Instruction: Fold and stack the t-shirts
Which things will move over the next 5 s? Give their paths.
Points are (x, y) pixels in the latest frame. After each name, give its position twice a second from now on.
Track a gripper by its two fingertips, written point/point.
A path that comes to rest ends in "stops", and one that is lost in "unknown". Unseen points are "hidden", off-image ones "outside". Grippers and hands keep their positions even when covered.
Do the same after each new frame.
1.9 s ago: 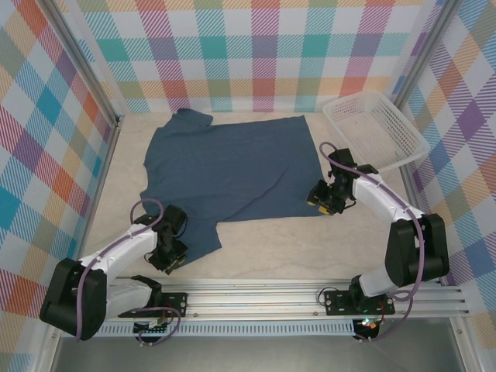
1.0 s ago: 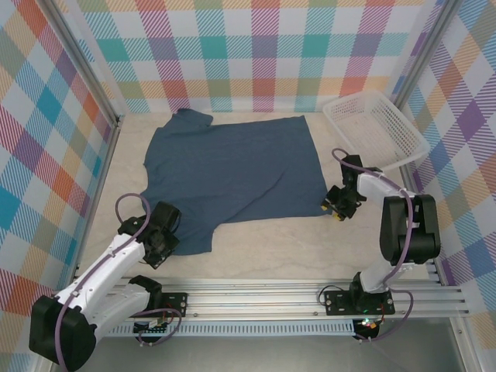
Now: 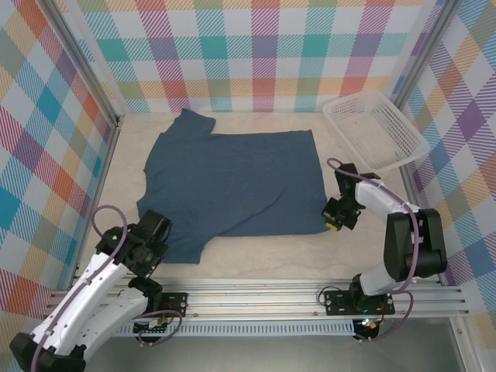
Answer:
dark blue t-shirt: (226, 187) (231, 191) (234, 189) (232, 182) (232, 179) (232, 178) (232, 177) (232, 180) (232, 188) (232, 195) (233, 200)
robot's left gripper: (154, 260)/(155, 260) (155, 255)/(155, 255) (172, 203)/(172, 203) (171, 177)/(171, 177) (167, 172)/(167, 172) (167, 168)/(167, 168) (166, 170)/(171, 167) (162, 197)/(164, 195) (161, 209)/(161, 209) (156, 225)/(157, 225) (167, 227)/(172, 221)
robot's right gripper: (330, 226)/(330, 226) (330, 243)/(331, 243) (330, 236)/(330, 236) (328, 215)/(328, 215) (327, 206)/(327, 206) (327, 203)/(327, 203) (323, 196)/(328, 200) (325, 197)/(329, 200) (316, 209)/(318, 211) (322, 227)/(324, 229) (319, 215)/(328, 222)

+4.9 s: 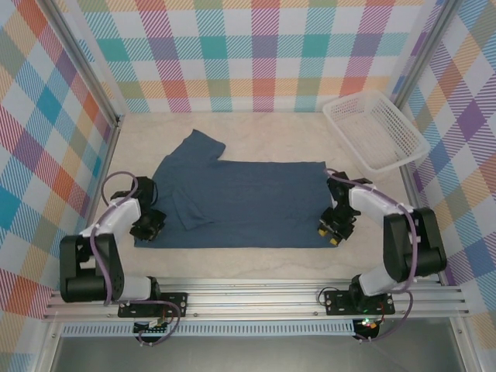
robot's left gripper: (154, 237)/(157, 232) (178, 235)/(184, 227) (187, 230)/(189, 227) (193, 214)/(193, 214) (206, 199)/(207, 199) (218, 196)/(220, 195) (202, 188)/(205, 187) (188, 192)/(188, 192) (176, 191)/(185, 187) (172, 208)/(177, 205) (173, 215)/(179, 212)
robot's right gripper: (324, 235)/(330, 241) (313, 207)/(322, 213) (312, 208)/(320, 214) (312, 209)/(320, 214) (311, 209)/(320, 214) (311, 209)/(319, 214) (309, 209)/(317, 215) (305, 208)/(313, 213) (307, 212)/(315, 217) (308, 213)/(315, 218) (331, 215)/(333, 216)

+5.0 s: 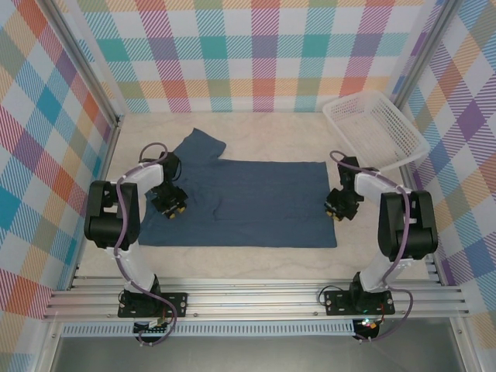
dark blue t-shirt: (233, 198) (233, 198) (237, 200) (246, 213) (246, 219) stops
robot's left gripper: (173, 215)/(179, 212) (172, 204)/(177, 201) (183, 214)/(188, 211) (189, 228)/(194, 225) (187, 234)/(193, 231) (188, 183)/(197, 177) (191, 157)/(198, 151) (191, 145)/(198, 140) (192, 142)/(198, 136) (192, 141)/(199, 135) (199, 145)/(206, 141)
robot's right gripper: (330, 215)/(333, 216) (325, 203)/(328, 205) (316, 231)/(319, 233) (330, 244)/(333, 247) (333, 250)/(337, 254) (325, 189)/(334, 195) (326, 172)/(335, 177) (329, 173)/(338, 178) (332, 175)/(333, 176) stops

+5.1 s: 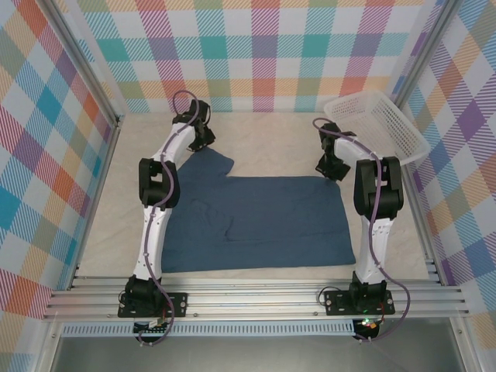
dark blue t-shirt: (246, 219) (246, 219) (246, 219) (248, 222) (249, 229) (250, 236) stops
robot's left gripper: (199, 146)/(206, 142) (201, 147)/(203, 146) (199, 148)/(200, 148) (180, 163)/(180, 162) (165, 206)/(165, 206) (162, 234)/(163, 234) (162, 239)/(162, 239) (165, 254)/(166, 254) (167, 259)/(167, 259) (165, 260)/(168, 258) (162, 228)/(171, 221)
robot's right gripper: (333, 178)/(333, 178) (333, 178)/(333, 178) (332, 177)/(332, 177) (334, 176)/(334, 176) (342, 193)/(342, 193) (345, 208)/(345, 208) (347, 210)/(348, 210) (347, 215)/(347, 215) (347, 221)/(347, 221) (347, 225)/(354, 227) (341, 218)/(343, 219)

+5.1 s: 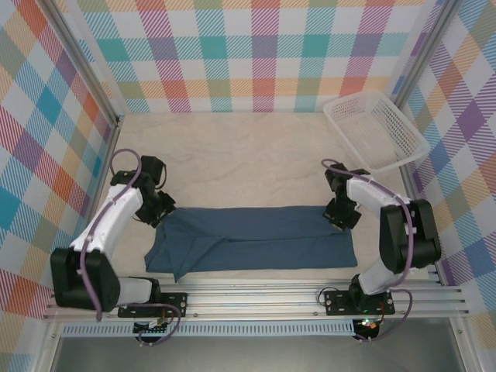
dark blue t-shirt: (251, 239) (251, 239) (251, 239) (251, 239) (251, 238) (251, 238) (252, 238) (252, 238) (266, 227) stops
robot's left gripper: (160, 221)/(168, 214) (157, 207)/(165, 200) (156, 213)/(162, 203) (160, 210)/(163, 204) (154, 208)/(155, 206) (154, 217)/(160, 210) (163, 233)/(169, 228) (167, 235)/(172, 230) (174, 223)/(179, 218) (181, 223)/(186, 219) (182, 229)/(187, 225)
robot's right gripper: (339, 226)/(340, 227) (338, 230)/(341, 231) (333, 212)/(336, 214) (334, 209)/(338, 211) (338, 211)/(340, 211) (326, 198)/(334, 201) (295, 198)/(304, 203) (301, 206)/(307, 209) (312, 195)/(317, 198) stops

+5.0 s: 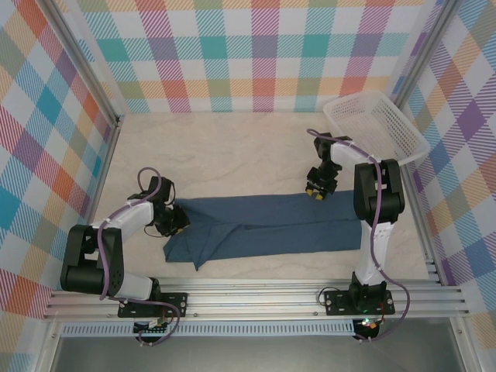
robot's left gripper: (183, 228)/(186, 226) (183, 223)/(184, 223) (180, 225)/(186, 222) (182, 219)/(184, 218) (182, 220)/(182, 220) (183, 232)/(183, 232) (179, 232)/(186, 225) (187, 232)/(189, 229) (189, 219)/(189, 219) (187, 209)/(187, 209) (185, 211)/(185, 210)

